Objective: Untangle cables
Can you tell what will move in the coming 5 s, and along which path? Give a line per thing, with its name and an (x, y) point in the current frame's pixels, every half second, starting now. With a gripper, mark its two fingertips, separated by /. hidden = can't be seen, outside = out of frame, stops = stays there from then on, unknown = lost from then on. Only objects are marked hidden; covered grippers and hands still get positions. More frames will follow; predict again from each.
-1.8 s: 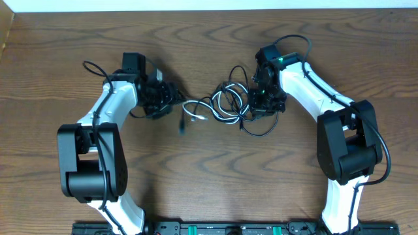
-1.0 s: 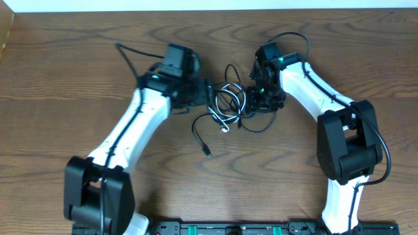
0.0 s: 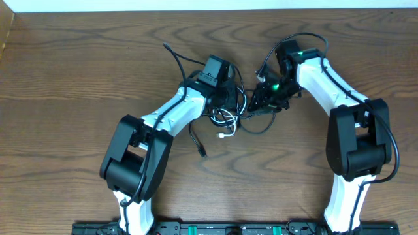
black cable: (231, 111) (231, 116) (230, 117) (229, 117) (224, 117) (221, 116) (213, 116) (206, 116) (202, 117) stops
white cable: (228, 112) (219, 117) (216, 117) (215, 117) (212, 115) (212, 113) (205, 113) (200, 113) (195, 114) stops
robot's left gripper: (232, 100)/(237, 99) (231, 106)/(232, 105) (231, 106)/(232, 106) (229, 106)/(230, 106) (220, 101)/(227, 101) (201, 104)/(213, 101) (201, 115)/(212, 113) (190, 112)/(200, 108) (185, 114)/(194, 110) stops
robot's right gripper: (249, 110)/(255, 112) (243, 112)/(247, 113) (232, 124)/(234, 125) (230, 128)/(233, 129) (225, 125)/(230, 126) (228, 120)/(233, 118) (220, 119)/(225, 116) (211, 128)/(216, 123) (199, 127)/(202, 122) (202, 124)/(208, 116) (200, 130)/(207, 120)

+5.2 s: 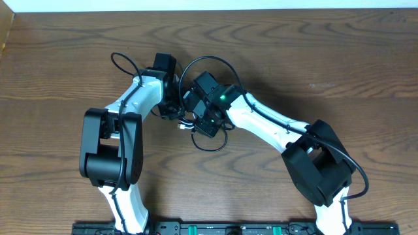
black cable: (200, 117) (200, 117) (198, 119) (197, 119) (197, 120) (199, 120) (201, 120) (201, 119) (200, 119) (197, 118) (189, 120)
robot's right gripper: (199, 131)/(205, 121) (188, 142)/(205, 122) (183, 144)/(200, 129) (180, 142)/(196, 132) (180, 140)/(197, 132) (194, 134)/(216, 133) (195, 134)/(217, 132) (192, 132)/(211, 131) (193, 130)/(212, 127) (181, 135)/(200, 130) (176, 135)/(190, 132)

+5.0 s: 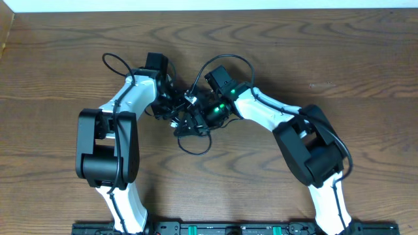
black cable: (189, 120) (182, 123) (182, 124) (183, 126) (185, 136) (185, 136) (185, 135) (187, 133) (193, 126) stops
white cable: (185, 116) (180, 116) (181, 118) (184, 121) (190, 129) (190, 128) (189, 125) (190, 124) (197, 117) stops
robot's left gripper: (180, 115)/(187, 110) (177, 115)/(185, 111) (184, 115)/(191, 111) (185, 115)/(192, 111) (181, 114)/(189, 109) (182, 114)/(192, 108) (170, 101)/(186, 93) (149, 128)/(168, 117) (155, 145)/(169, 138) (164, 126)/(175, 120) (168, 126)/(178, 122)
robot's right gripper: (176, 135)/(190, 132) (177, 133)/(181, 133) (171, 133)/(168, 124) (179, 120)/(175, 112) (197, 109)/(187, 97) (181, 126)/(195, 113) (185, 124)/(198, 115) (196, 130)/(203, 127) (212, 122)/(218, 120) (203, 122)/(211, 119) (202, 123)/(211, 119)

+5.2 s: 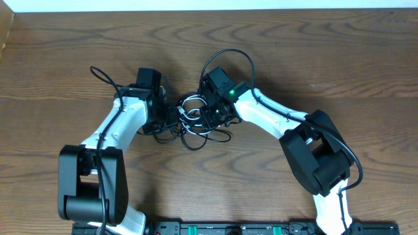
black cable: (190, 125) (190, 122) (190, 114) (184, 106) (191, 109) (198, 112) (195, 109) (193, 109) (192, 108) (192, 105) (191, 103)
white cable: (195, 116) (195, 113) (199, 106) (189, 101) (196, 103) (204, 109) (204, 109) (202, 110) (202, 108) (201, 103) (199, 100)
robot's left gripper: (168, 127)/(176, 124) (171, 122)/(172, 122) (174, 110)/(175, 109) (179, 84)/(181, 84) (184, 85)/(185, 85) (193, 90)/(194, 91) (187, 86)/(187, 86) (184, 86)/(185, 86) (184, 86)/(185, 87) (184, 86)/(185, 87) (185, 90)/(185, 90)
robot's right gripper: (202, 123)/(211, 119) (201, 119)/(215, 114) (199, 105)/(217, 98) (209, 99)/(228, 94) (208, 93)/(227, 91) (203, 89)/(213, 88) (198, 94)/(205, 93) (196, 95)/(196, 95) (191, 90)/(198, 97) (189, 84)/(194, 92) (190, 77)/(195, 85)

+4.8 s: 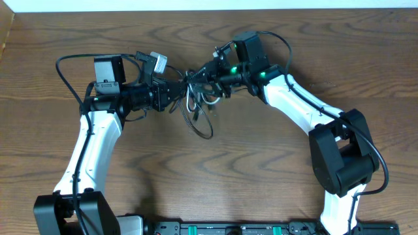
black cable: (192, 101) (189, 107) (185, 114) (180, 118) (176, 116) (176, 117) (177, 117) (178, 116) (190, 119) (193, 115) (192, 111)
white cable: (199, 97) (198, 106) (197, 115) (190, 114) (182, 110) (182, 110) (182, 109) (183, 108) (198, 116) (199, 112) (196, 107)
robot's left gripper: (184, 87)/(185, 87) (185, 90)/(185, 91) (185, 91)/(185, 91) (185, 91)/(186, 91) (174, 86)/(176, 86) (159, 103)/(171, 102) (158, 112)/(167, 111) (159, 110)/(160, 110) (182, 104)/(183, 104) (185, 103)/(185, 103) (182, 100)/(182, 100)
robot's right gripper: (189, 80)/(194, 87) (192, 79)/(196, 85) (191, 90)/(195, 95) (190, 92)/(193, 97) (192, 97)/(196, 101) (204, 108)/(210, 111) (206, 110)/(212, 112) (207, 110)/(212, 112) (195, 106)/(200, 109) (188, 103)/(192, 106) (180, 102)/(183, 105)

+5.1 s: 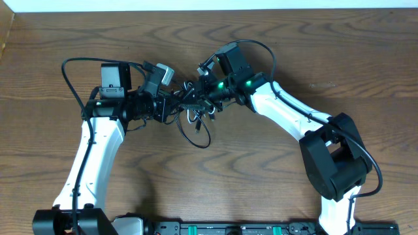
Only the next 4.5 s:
black cable: (191, 110) (193, 111) (193, 104) (193, 99) (194, 109) (190, 124) (185, 125) (182, 127) (179, 130) (178, 131)
white cable: (196, 106) (199, 106) (194, 95) (192, 88) (196, 104) (197, 124) (193, 124) (189, 125) (189, 128) (189, 129)
robot's right gripper: (180, 102)/(183, 105) (185, 100)/(189, 104) (185, 96)/(189, 99) (184, 93)/(189, 98) (195, 101)/(200, 106) (190, 101)/(196, 106) (182, 97)/(189, 103) (184, 109)/(184, 109) (186, 111)/(191, 114) (183, 109)/(191, 119)

